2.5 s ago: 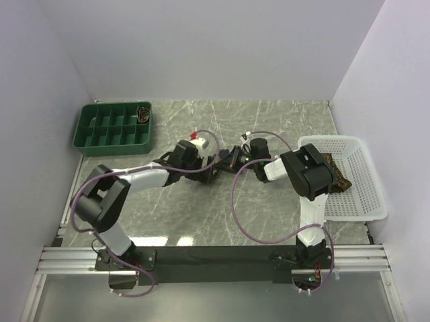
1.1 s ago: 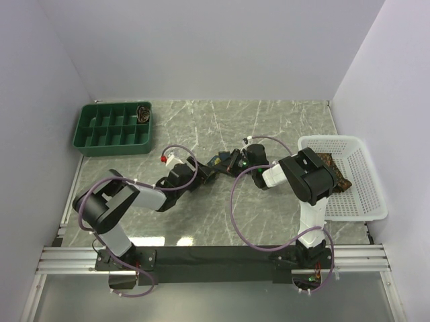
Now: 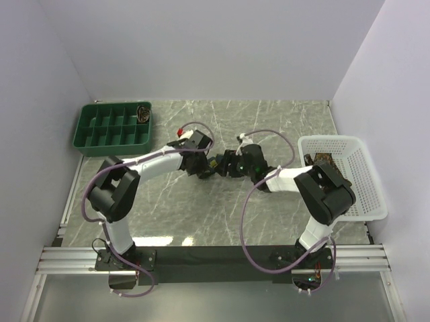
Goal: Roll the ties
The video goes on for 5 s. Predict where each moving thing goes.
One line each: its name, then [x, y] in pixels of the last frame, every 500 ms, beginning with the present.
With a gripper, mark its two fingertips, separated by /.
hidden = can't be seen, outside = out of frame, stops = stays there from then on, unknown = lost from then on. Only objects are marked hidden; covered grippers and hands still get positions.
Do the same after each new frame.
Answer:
dark blue patterned tie: [212, 165] [203, 167] [198, 168] [196, 168] [193, 169] [191, 169] [190, 169] [189, 169] [187, 169] [184, 171] [195, 168]
robot's left gripper: [196, 172]/[205, 169] [185, 171]/[194, 169] [184, 175]/[193, 173] [184, 176]/[192, 173] [182, 176]/[192, 172] [176, 178]/[188, 171] [178, 177]/[187, 172] [179, 178]/[188, 173] [176, 176]/[191, 167] [157, 151]/[174, 140] [167, 163]/[187, 160]
robot's right gripper: [215, 169]/[226, 169] [197, 185]/[212, 174] [185, 183]/[198, 171] [187, 179]/[195, 172] [187, 179]/[194, 173] [184, 180]/[191, 174] [183, 182]/[191, 174] [179, 183]/[190, 173] [183, 178]/[187, 174] [182, 179]/[187, 175] [192, 174]/[195, 174]

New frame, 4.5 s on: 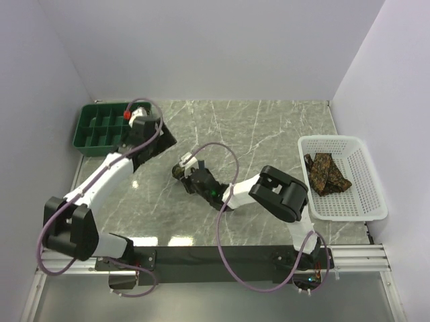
dark blue patterned tie: [183, 171] [194, 168] [205, 169] [211, 170] [212, 170] [212, 169] [210, 168] [208, 170] [203, 176] [198, 179] [198, 179]
robot's left gripper: [156, 151]/[174, 140] [167, 163]/[187, 160] [178, 169]/[198, 176] [187, 170]/[206, 178] [194, 173]/[205, 178] [196, 173]/[206, 177] [196, 174]/[205, 178] [195, 175]/[205, 179] [187, 176]/[207, 181] [176, 172]/[194, 163] [178, 188]/[191, 173]
robot's right gripper: [182, 179]/[187, 175] [192, 174]/[195, 174] [198, 173]/[200, 176] [198, 174]/[200, 177] [199, 173]/[202, 177] [203, 167]/[210, 174] [204, 154]/[211, 160] [205, 161]/[207, 163] [204, 170]/[204, 170] stops

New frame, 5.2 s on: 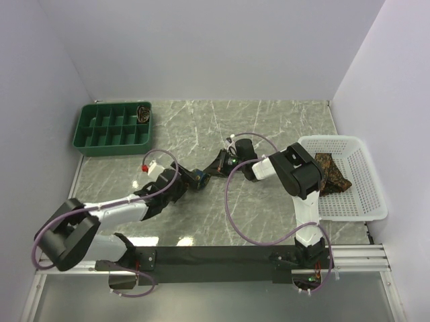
dark blue patterned tie: [199, 179] [199, 180] [198, 180] [198, 180] [197, 180] [199, 175] [190, 155] [152, 126] [129, 131] [127, 135] [128, 135]
robot's left gripper: [183, 189]/[195, 175] [192, 186]/[205, 176] [197, 185]/[206, 177] [192, 186]/[203, 173] [191, 183]/[199, 174] [193, 177]/[200, 172] [184, 152]/[193, 150] [144, 119]/[153, 118] [124, 128]/[132, 126] [120, 131]/[128, 129] [124, 136]/[132, 135]
robot's right gripper: [204, 172]/[204, 172] [204, 173]/[204, 173] [204, 172]/[204, 172] [203, 176]/[203, 176] [203, 177]/[203, 177] [203, 171]/[209, 175] [214, 161]/[228, 163] [236, 173]/[253, 170] [240, 178]/[258, 174] stops

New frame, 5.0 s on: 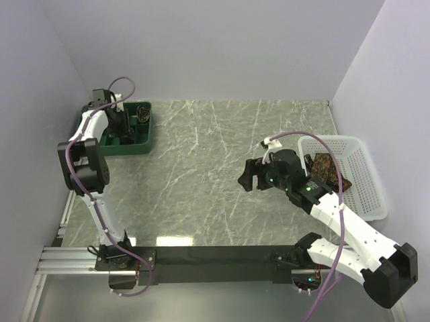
robot's left gripper: [124, 136]/[132, 135] [126, 138]/[134, 137] [126, 139]/[137, 139] [123, 135]/[138, 134] [127, 135]/[135, 134] [122, 135]/[140, 132] [115, 126]/[136, 121] [104, 127]/[127, 119] [77, 148]/[106, 139] [56, 192]/[82, 180] [68, 186]/[92, 173]
robot's right gripper: [239, 180]/[256, 176] [239, 182]/[256, 178] [239, 183]/[256, 179] [239, 183]/[256, 179] [239, 184]/[256, 179] [239, 185]/[256, 180] [240, 184]/[257, 179] [254, 174]/[274, 171] [307, 161]/[332, 167] [322, 172]/[347, 179] [316, 172]/[341, 177]

